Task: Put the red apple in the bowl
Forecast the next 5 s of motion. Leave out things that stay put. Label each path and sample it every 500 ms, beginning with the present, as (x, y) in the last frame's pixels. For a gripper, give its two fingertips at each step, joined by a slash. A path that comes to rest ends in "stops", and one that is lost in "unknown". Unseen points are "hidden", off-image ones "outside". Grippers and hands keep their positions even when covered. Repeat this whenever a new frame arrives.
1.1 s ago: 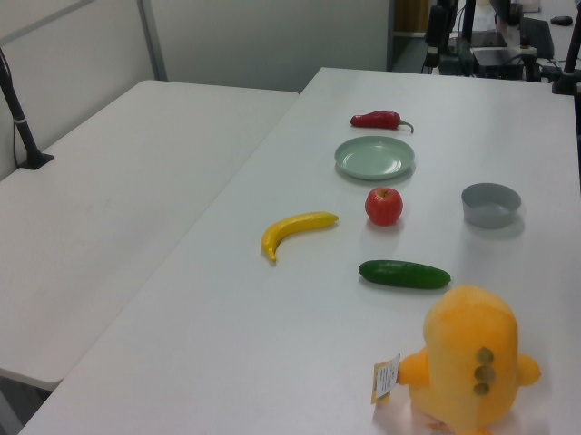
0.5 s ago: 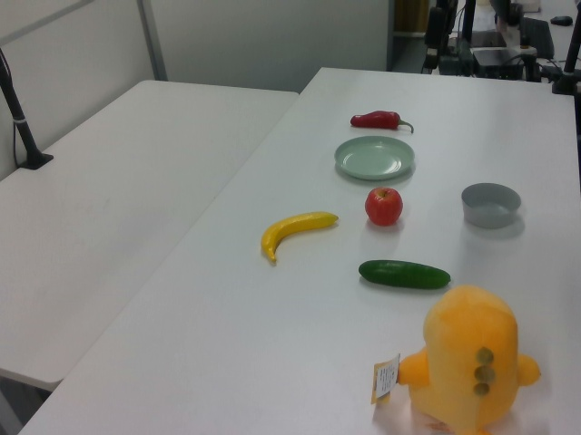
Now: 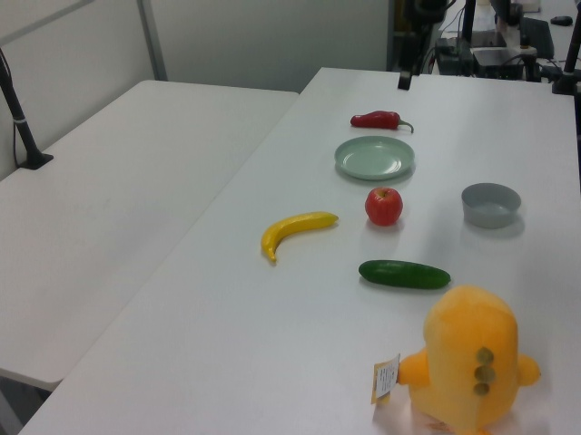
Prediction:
red apple: (384, 207) (384, 207) (384, 207) (384, 207) (384, 207) (384, 206) (383, 204) (400, 175) (427, 132) (474, 118) (490, 161)
gripper: (414, 76)/(404, 89) (385, 118)/(376, 134) (385, 150)/(379, 169) (385, 173)/(383, 195) (383, 191)/(383, 214) (383, 193)/(384, 217) (384, 197)/(385, 216) (388, 170)/(389, 189) (427, 124)/(427, 142) (476, 110)/(476, 127) (491, 150)/(492, 168)

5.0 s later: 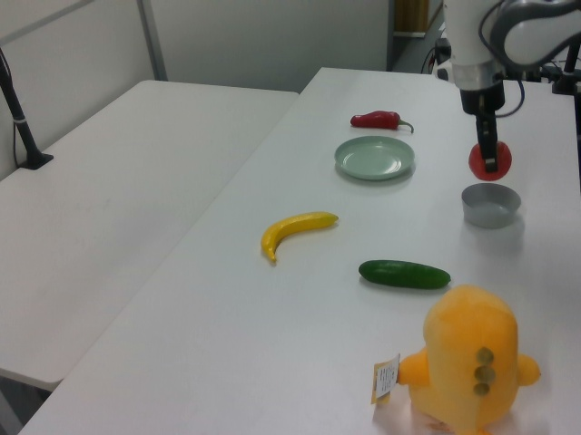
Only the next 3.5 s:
red apple: (490, 160) (488, 187) (490, 197) (495, 200) stops
gripper: (491, 150)/(492, 168) (487, 179)/(489, 199) (489, 188)/(491, 208) (487, 179)/(487, 205) (468, 111)/(460, 135) (466, 53)/(454, 70) (441, 65)/(426, 79) (420, 66)/(406, 80)

